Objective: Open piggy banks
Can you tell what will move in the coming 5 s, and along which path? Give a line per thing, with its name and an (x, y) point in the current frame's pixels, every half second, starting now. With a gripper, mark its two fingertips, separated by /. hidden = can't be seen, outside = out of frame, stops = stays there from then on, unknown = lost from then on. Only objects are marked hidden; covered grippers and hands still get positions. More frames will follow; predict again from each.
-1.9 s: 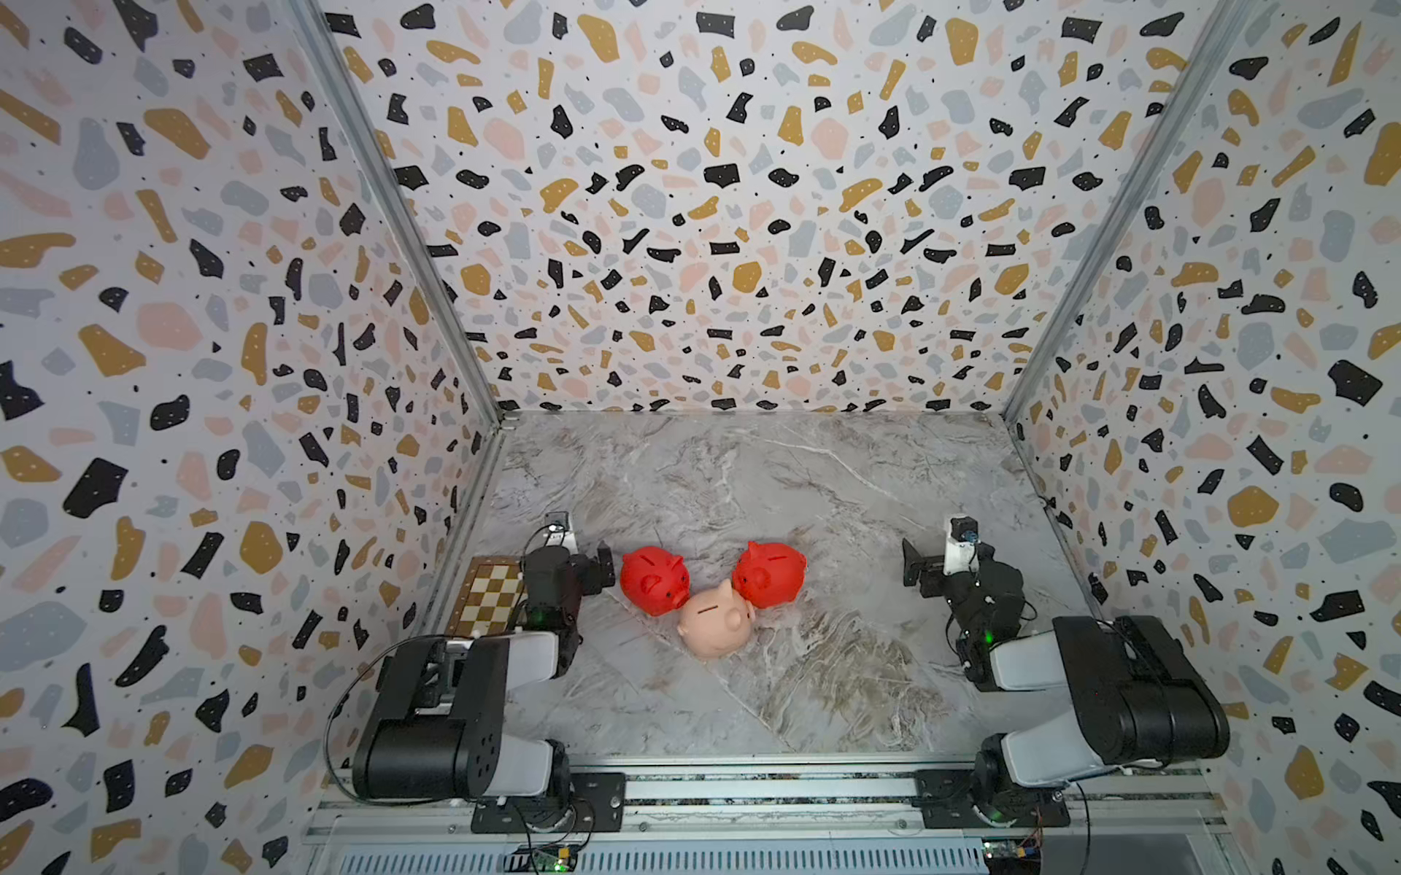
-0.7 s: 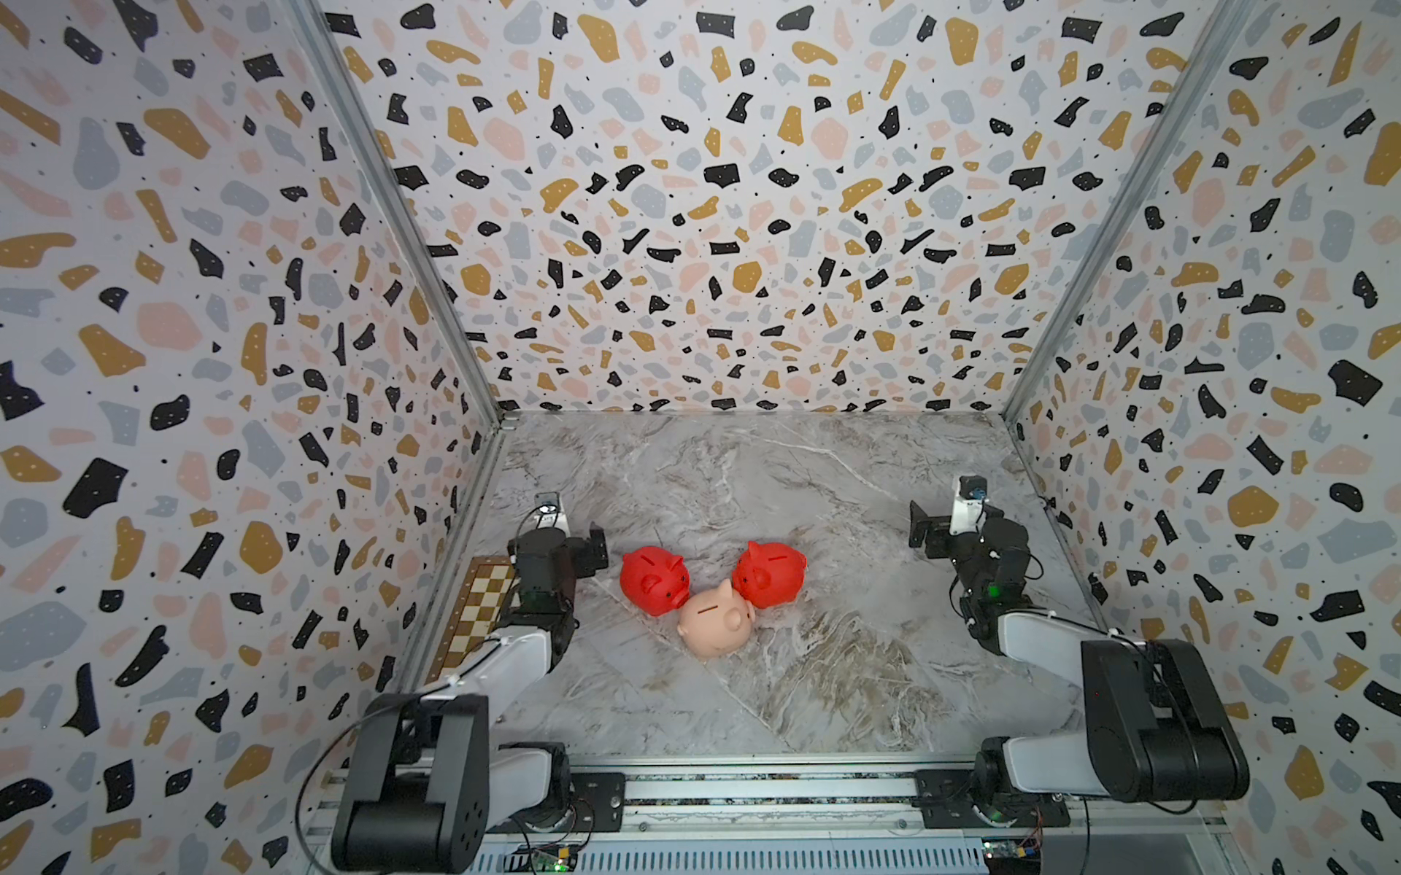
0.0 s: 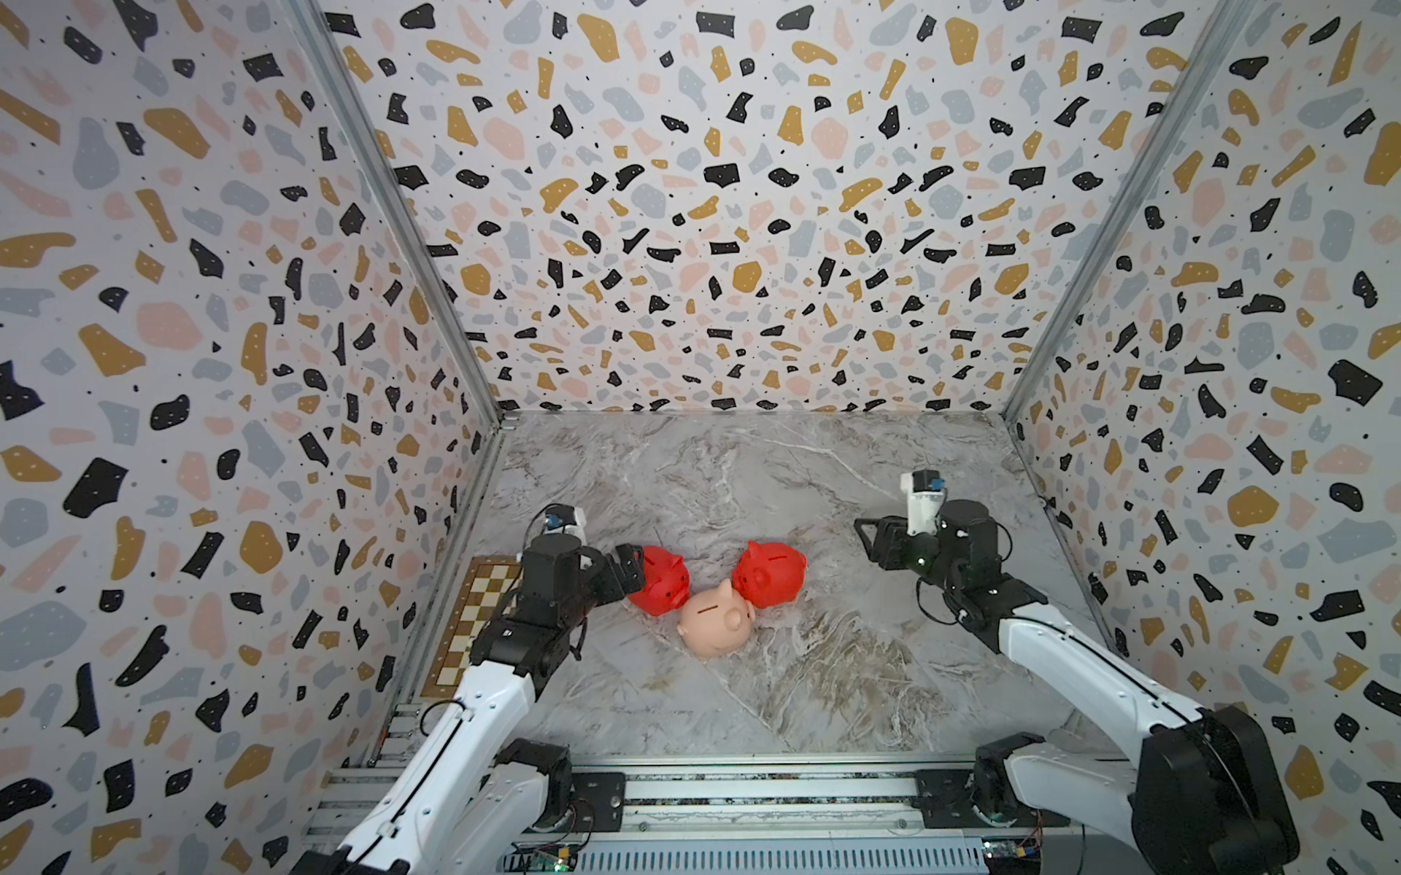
pink piggy bank: (716, 621) (716, 621) (716, 621) (716, 621) (718, 621) (754, 615) (768, 612) (764, 614) (761, 604) (784, 584) (786, 584)
red piggy bank: (655, 580) (655, 580) (672, 552) (685, 529) stops
red piggy bank: (768, 573) (768, 573) (761, 547) (753, 532) stops
robot's left gripper: (586, 565)/(638, 549) (627, 631)/(676, 618) (650, 595)/(695, 580) (669, 547)/(713, 533) (655, 620)/(697, 598) (721, 593)/(757, 570) (773, 554)/(810, 539) (722, 617)/(730, 617) (735, 622)/(737, 621) (733, 590)/(763, 589) (737, 569)/(787, 563)
robot's right gripper: (859, 522)/(883, 522) (798, 609)/(798, 609) (782, 575)/(782, 575) (766, 537)/(798, 529) (795, 559)/(834, 553) (827, 558)/(864, 556) (839, 583)/(858, 583) (808, 596)/(825, 593) (794, 613)/(809, 606) (819, 600)/(836, 595) (849, 574)/(870, 575)

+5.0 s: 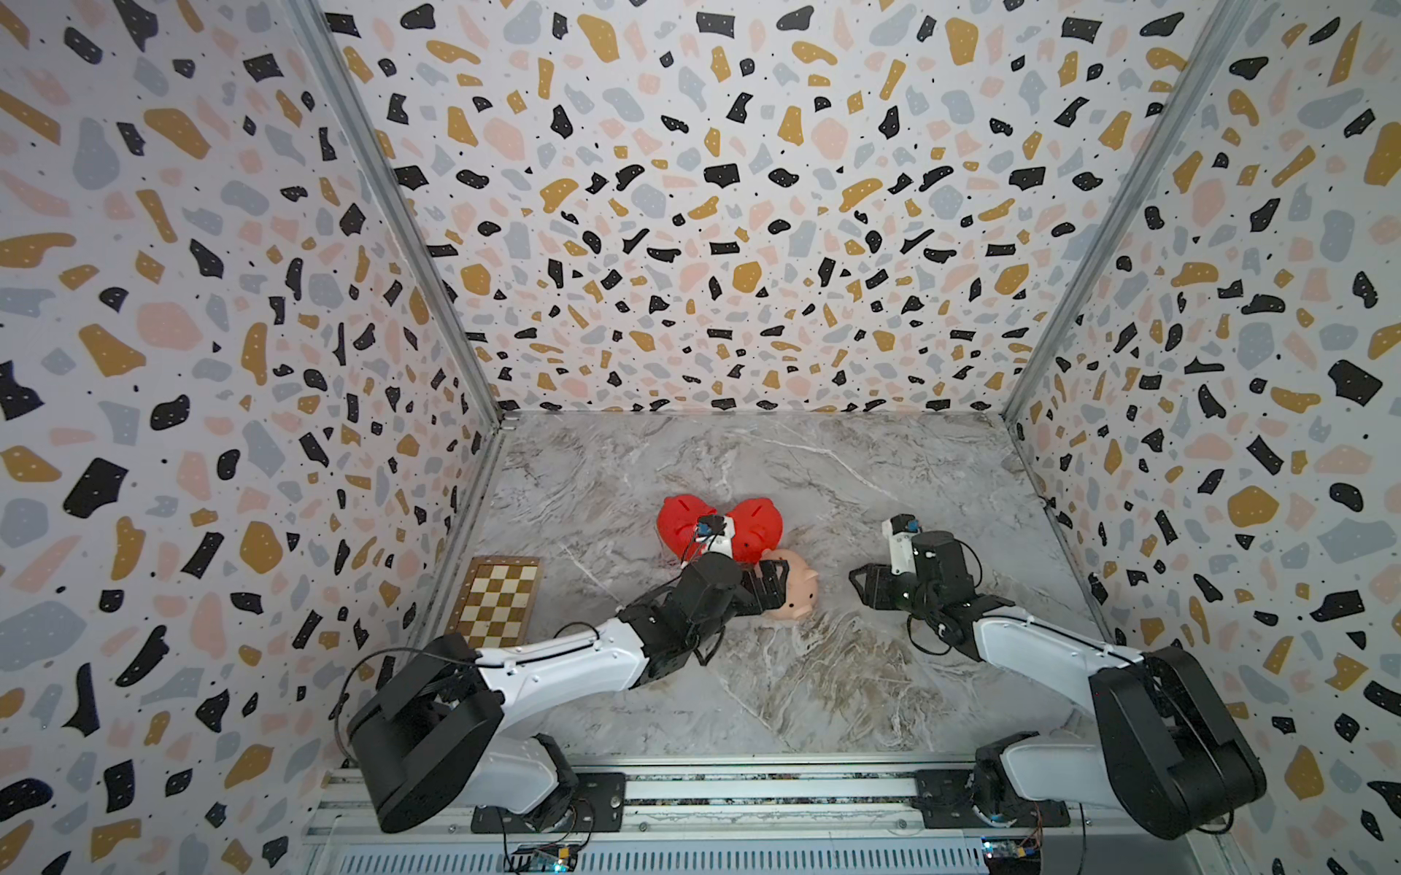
robot's left gripper: (735, 570)/(785, 564) (753, 569)/(803, 561) (752, 565)/(796, 555) (745, 567)/(773, 556) (699, 583)/(729, 567) (701, 578)/(735, 562) (713, 580)/(756, 567) (714, 576)/(762, 572) (722, 588)/(769, 588) (735, 578)/(765, 576) (721, 571)/(736, 566)
robot's right gripper: (850, 576)/(871, 577) (831, 567)/(845, 567) (805, 593)/(819, 591) (815, 586)/(830, 585) (809, 583)/(824, 581) (792, 597)/(805, 593) (803, 583)/(818, 580) (813, 586)/(828, 584) (817, 592)/(832, 590) stops

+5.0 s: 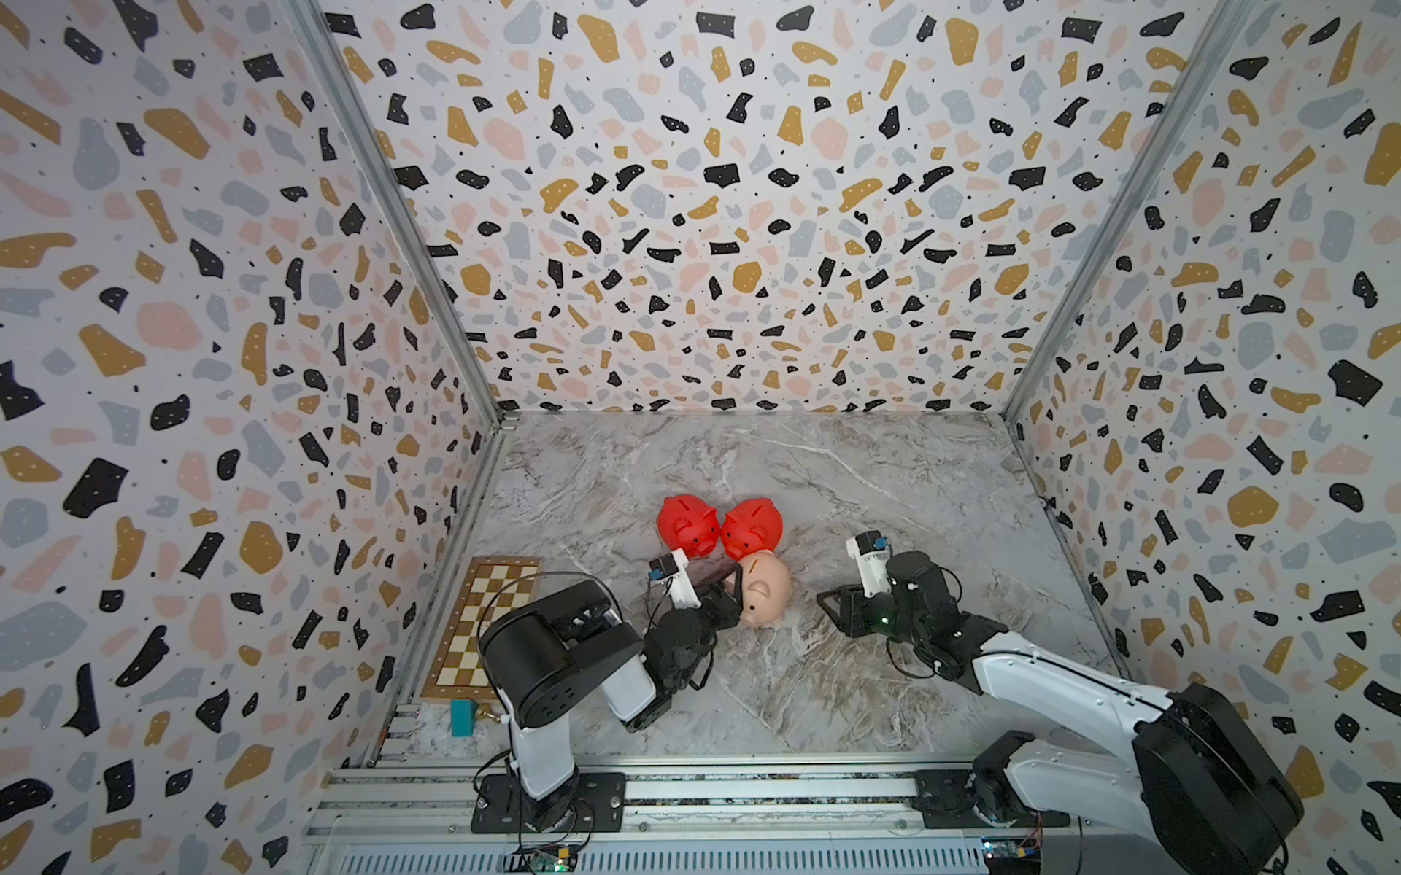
robot's left gripper: (721, 571)/(736, 566) (689, 587)/(728, 569) (690, 569)/(742, 562) (712, 589)/(763, 579) (731, 591)/(778, 576) (739, 572)/(789, 566) (742, 573)/(795, 580) (743, 583)/(794, 598) (741, 581)/(787, 594) stops
robot's right gripper: (818, 598)/(832, 596) (813, 599)/(828, 596) (811, 592)/(849, 586) (812, 574)/(843, 568) (799, 585)/(828, 577) (808, 592)/(838, 584) (823, 588)/(861, 582) (826, 597)/(864, 591) (823, 604)/(844, 597) (801, 611)/(807, 606) (792, 604)/(797, 598)

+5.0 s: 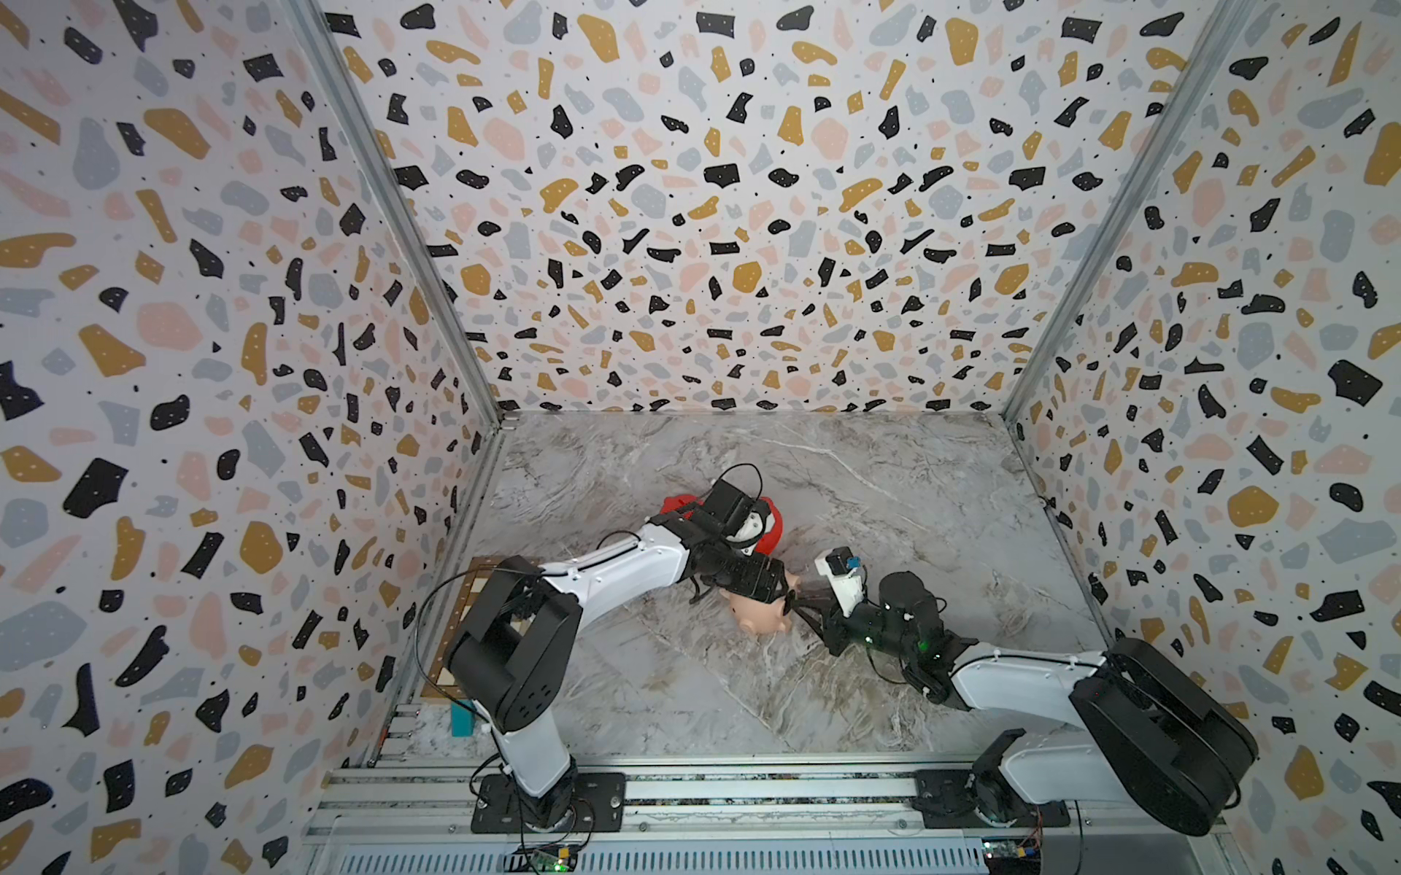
robot's right gripper: (792, 604)/(797, 598) (788, 607)/(793, 602) (783, 600)/(784, 599) (774, 598)/(774, 598) (770, 597)/(770, 597) (775, 586)/(789, 569) (795, 581)/(807, 575) (788, 590)/(793, 596) (791, 589)/(792, 596) (782, 588)/(783, 596) (773, 590)/(774, 599)

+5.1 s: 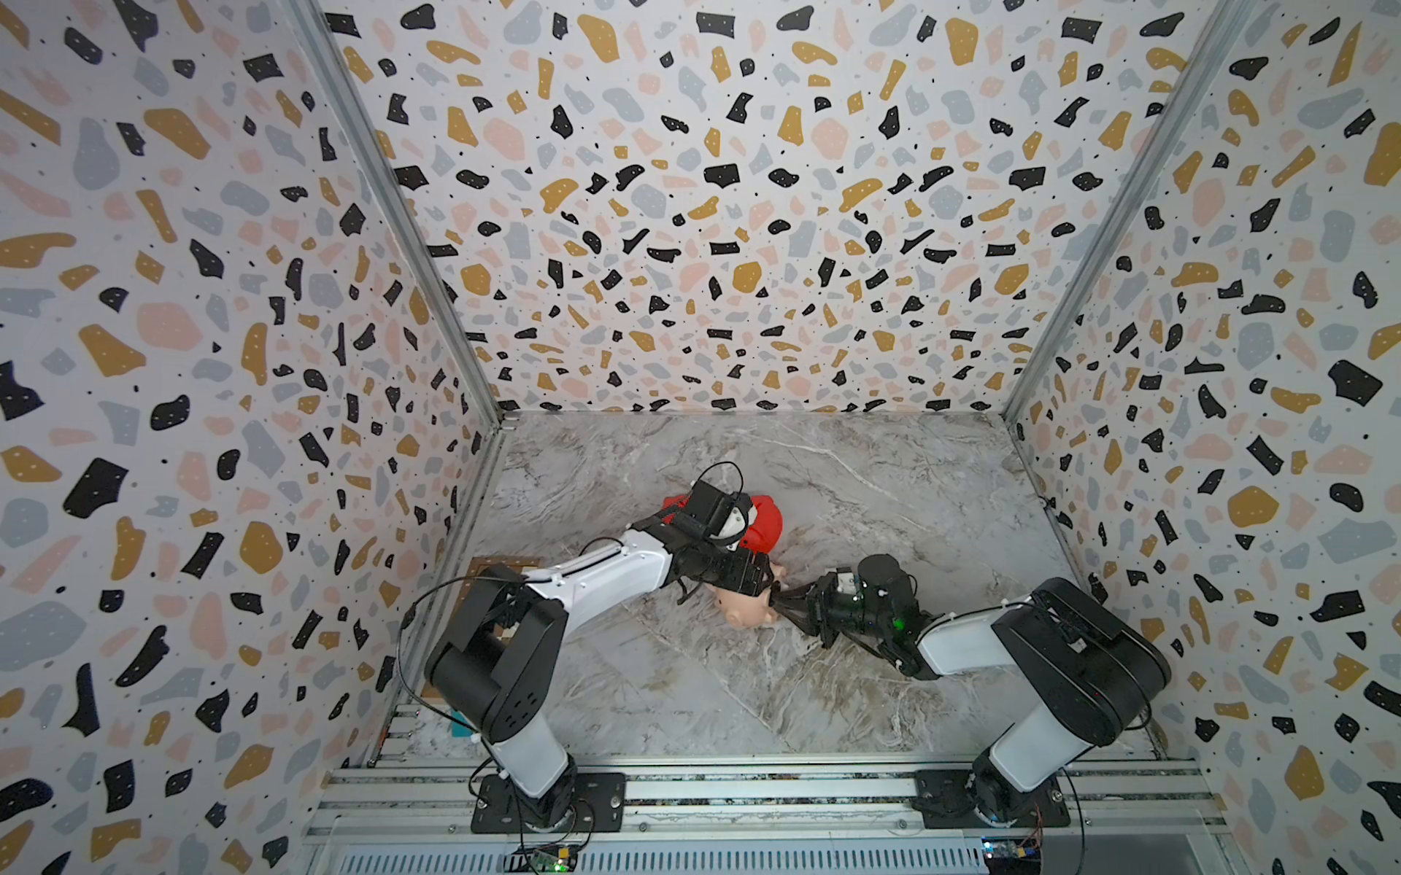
pink piggy bank: (749, 593) (749, 593) (747, 591) (746, 590) (745, 589) (744, 588) (743, 585) (747, 584) (750, 584) (753, 586) (790, 591)
round black plug: (775, 593) (773, 593) (773, 591) (772, 590) (771, 589) (771, 588) (771, 585) (779, 584) (820, 622) (830, 632) (830, 632)
robot's left gripper: (729, 570)/(771, 581) (729, 571)/(771, 581) (728, 570)/(769, 580) (728, 570)/(769, 580) (728, 570)/(769, 580) (726, 569)/(768, 579) (723, 565)/(765, 574) (728, 563)/(770, 573) (729, 564)/(771, 574) (732, 564)/(773, 572) (769, 571)/(810, 572)
robot's right gripper: (775, 596)/(776, 605) (777, 589)/(778, 597) (773, 585)/(773, 594) (772, 590)/(772, 598) (771, 587)/(770, 596) (770, 589)/(770, 589) (767, 583)/(767, 583) (780, 583)/(780, 583) (801, 585)/(801, 585) (811, 569)/(824, 579) (865, 546)/(899, 570)

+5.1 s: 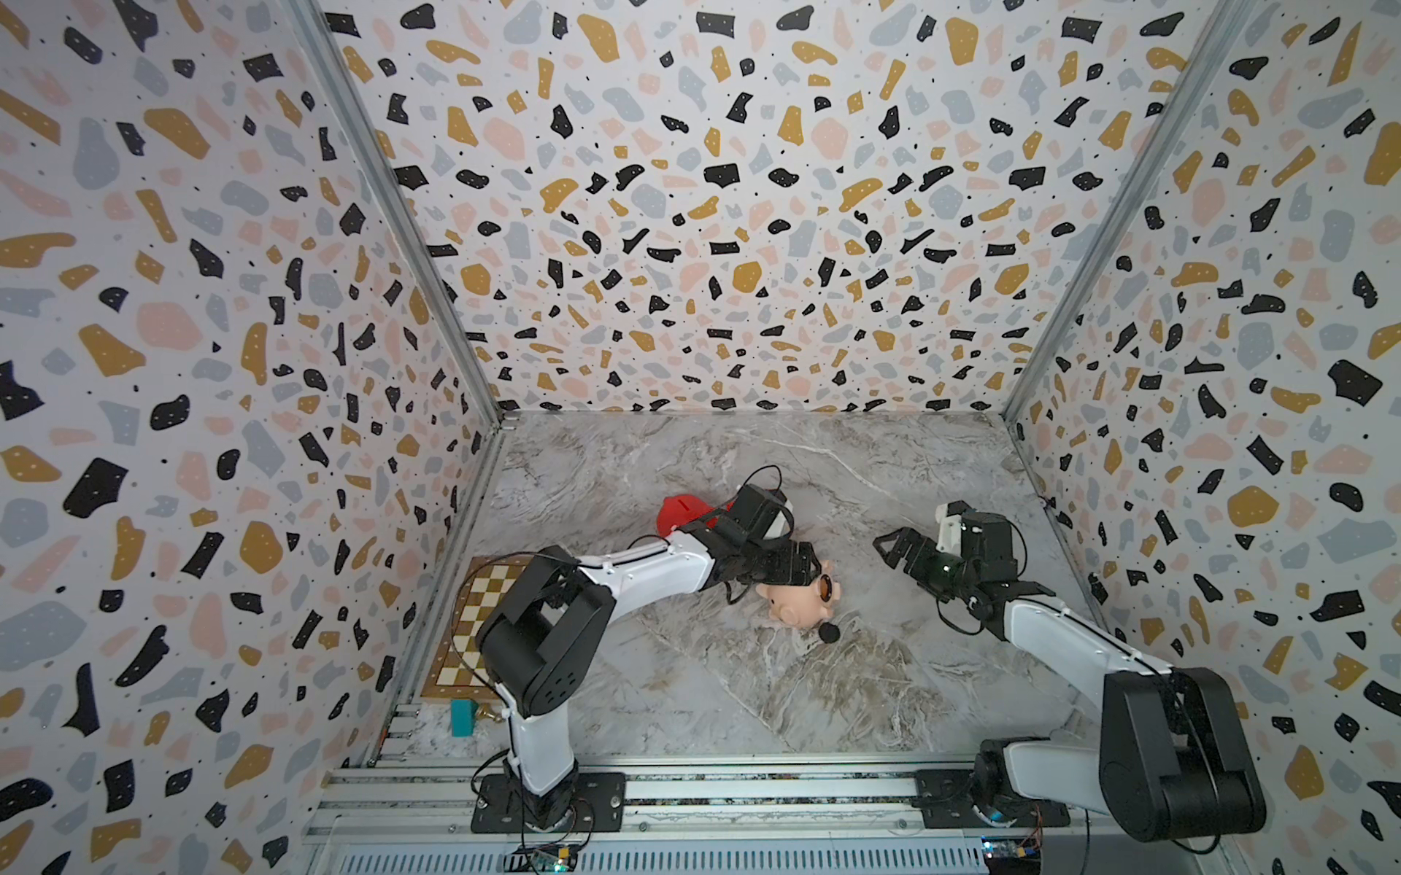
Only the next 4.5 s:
pink piggy bank: (799, 593) (817, 612) (817, 612) (817, 612) hidden hidden (873, 532) stops
red piggy bank: (687, 525) (687, 525) (687, 525) (689, 528) (692, 535) (696, 542) (744, 602) (756, 609) stops
robot's left gripper: (777, 568)/(818, 568) (793, 524)/(842, 523) (703, 467)/(755, 466) (651, 483)/(701, 476) (658, 497)/(705, 487) (672, 519)/(712, 510) (724, 564)/(766, 561) (722, 563)/(774, 561) (704, 591)/(756, 579) (730, 580)/(778, 568)
robot's right gripper: (874, 543)/(908, 567) (866, 562)/(899, 579) (773, 574)/(795, 566) (744, 619)/(762, 607) (810, 597)/(832, 592) (814, 560)/(854, 557) (827, 548)/(868, 551) (823, 580)/(851, 577) (800, 599)/(817, 595) (784, 615)/(798, 610)

